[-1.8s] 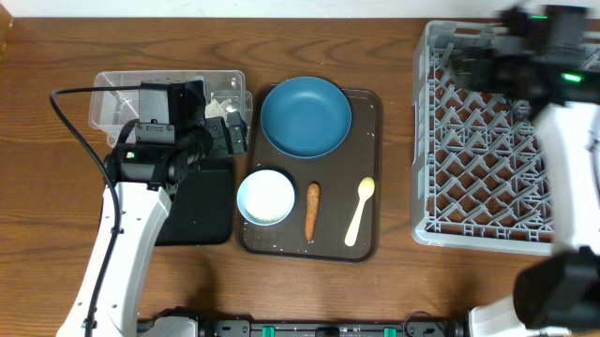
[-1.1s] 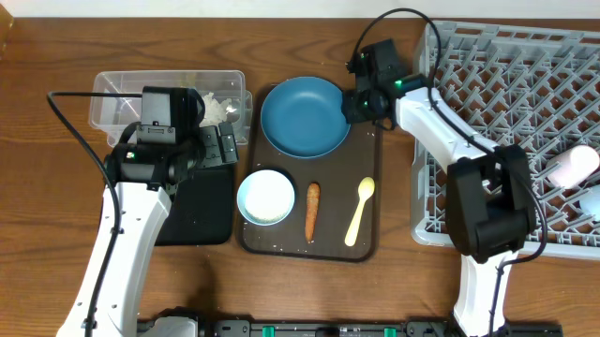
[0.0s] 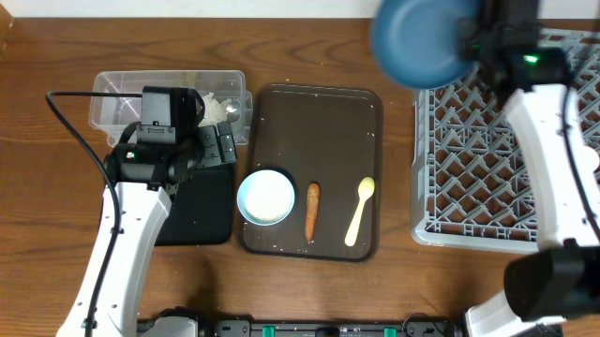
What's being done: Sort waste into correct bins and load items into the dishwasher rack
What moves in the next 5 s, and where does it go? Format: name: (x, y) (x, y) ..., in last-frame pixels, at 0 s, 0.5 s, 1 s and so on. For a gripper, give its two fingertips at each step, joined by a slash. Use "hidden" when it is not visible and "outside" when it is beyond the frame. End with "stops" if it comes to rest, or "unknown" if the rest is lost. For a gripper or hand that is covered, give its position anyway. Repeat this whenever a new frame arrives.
dark blue plate: (424, 36) (572, 45) hidden hidden hidden hidden hidden hidden (598, 75) stops
robot's right gripper: (491, 23)/(491, 23) outside outside outside outside outside outside (480, 73)/(518, 68) (362, 160)/(392, 157) (347, 190)/(375, 187) (351, 193)/(380, 191)

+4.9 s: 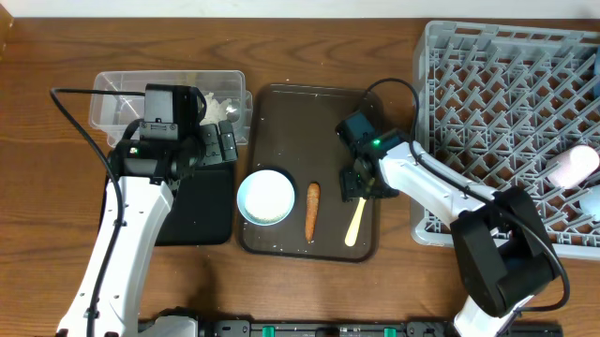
robot's right gripper: (350, 193)/(379, 191) (352, 193)/(380, 191) (349, 191)/(378, 188) (349, 193)/(378, 191) (348, 198)/(376, 196) (349, 194)/(376, 191) (349, 192)/(373, 186) (352, 192)/(368, 188) (353, 192)/(367, 189) (352, 192)/(362, 189) (352, 196)/(363, 194)

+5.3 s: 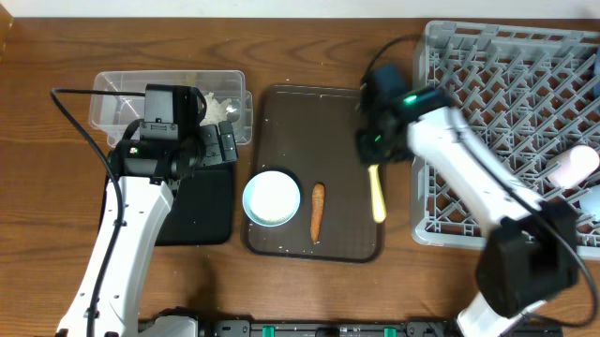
yellow plastic spoon: (375, 185) (449, 157) (446, 176) (434, 178) stops
robot's left gripper: (183, 144)/(230, 138) (183, 145)/(230, 138) (183, 145)/(230, 138) (183, 145)/(230, 138) (192, 142)/(238, 136) (250, 159)/(294, 164) (285, 190)/(319, 199) (286, 190)/(313, 197) (293, 194)/(305, 196) stops
robot's right gripper: (370, 155)/(381, 153) (446, 129)/(458, 130) (441, 151)/(455, 152) (436, 150)/(459, 151) (427, 137)/(467, 139) (428, 128)/(470, 129) stops

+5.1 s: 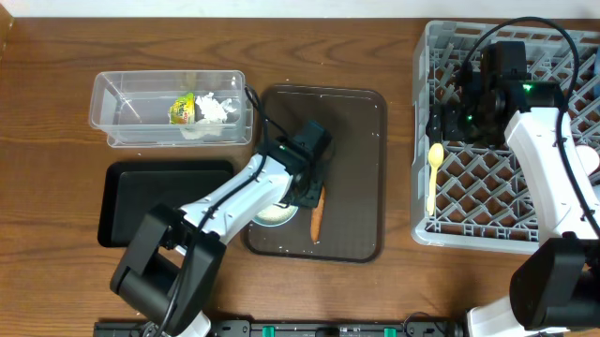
small light blue bowl: (271, 198) (271, 198) (267, 198) (251, 183) (211, 181) (194, 181) (198, 183) (199, 184) (190, 174) (199, 166) (239, 146)
white rice: (273, 198) (273, 198) (269, 198) hidden (188, 185) (190, 190) (192, 199) stops
robot's left gripper: (297, 195)/(309, 198) (291, 201)/(303, 204) (294, 204)/(296, 204) (290, 187)/(291, 187) (234, 156)/(235, 155) (196, 163)/(196, 162) (197, 165)/(197, 165) (190, 164)/(190, 164) (182, 158)/(182, 157) (191, 151)/(191, 151) (254, 139)/(254, 139)

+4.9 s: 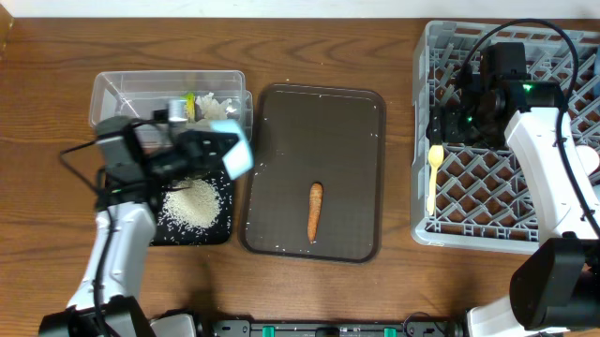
small light blue bowl: (232, 149) (269, 134) (299, 134) (314, 145) (327, 152) (332, 146) (333, 140) (344, 127) (375, 95) (393, 75) hidden
robot's left gripper: (236, 137)/(236, 137) (299, 132)/(300, 132) (326, 134)/(327, 134) (328, 138)/(338, 141) (281, 147)/(298, 149) (228, 166)/(246, 163) stops
robot's right gripper: (429, 134)/(469, 136) (429, 133)/(469, 135) (428, 133)/(469, 135) (429, 127)/(468, 129) (392, 100)/(431, 96) (343, 125)/(372, 118) (345, 142)/(365, 138) (357, 144)/(359, 144) (366, 134)/(366, 134) (514, 35)/(514, 35) outside

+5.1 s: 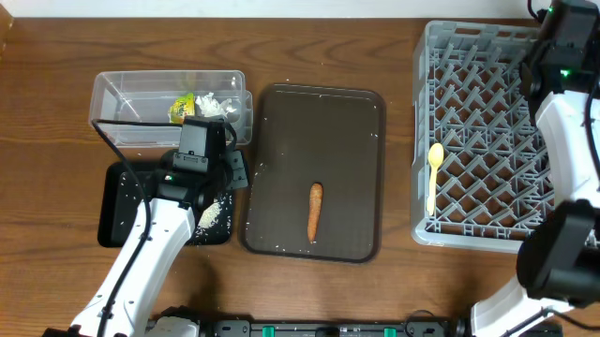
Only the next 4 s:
small light blue bowl: hidden (583, 90) (571, 92) hidden hidden hidden hidden hidden hidden
robot's left gripper: (227, 165)/(246, 162) (227, 165)/(246, 162) (227, 165)/(246, 162) (227, 165)/(246, 162) (227, 165)/(246, 163) (235, 167)/(261, 164) (295, 181)/(319, 187) (307, 194)/(329, 201) (310, 195)/(324, 199)
robot's right gripper: outside (594, 68)/(594, 68) (579, 74)/(579, 74) (525, 91)/(545, 80) (493, 98)/(529, 85) (409, 101)/(446, 90) (403, 103)/(441, 92) stops

